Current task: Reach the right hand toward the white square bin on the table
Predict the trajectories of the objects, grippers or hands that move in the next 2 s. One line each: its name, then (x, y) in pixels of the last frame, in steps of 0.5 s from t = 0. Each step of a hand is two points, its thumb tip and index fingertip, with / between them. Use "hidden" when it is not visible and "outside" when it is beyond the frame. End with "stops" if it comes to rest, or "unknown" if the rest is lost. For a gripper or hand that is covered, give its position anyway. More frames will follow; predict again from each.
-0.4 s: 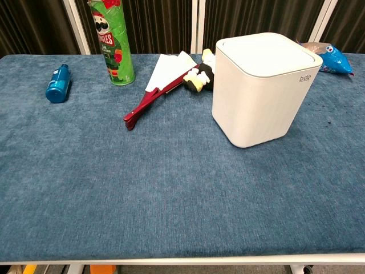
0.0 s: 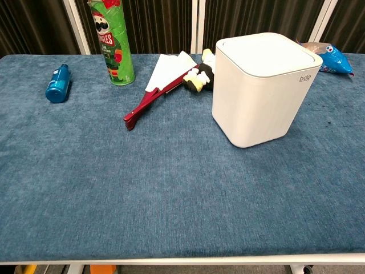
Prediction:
right robot hand: outside outside outside (317, 79)/(291, 53) (325, 69)/(298, 38)

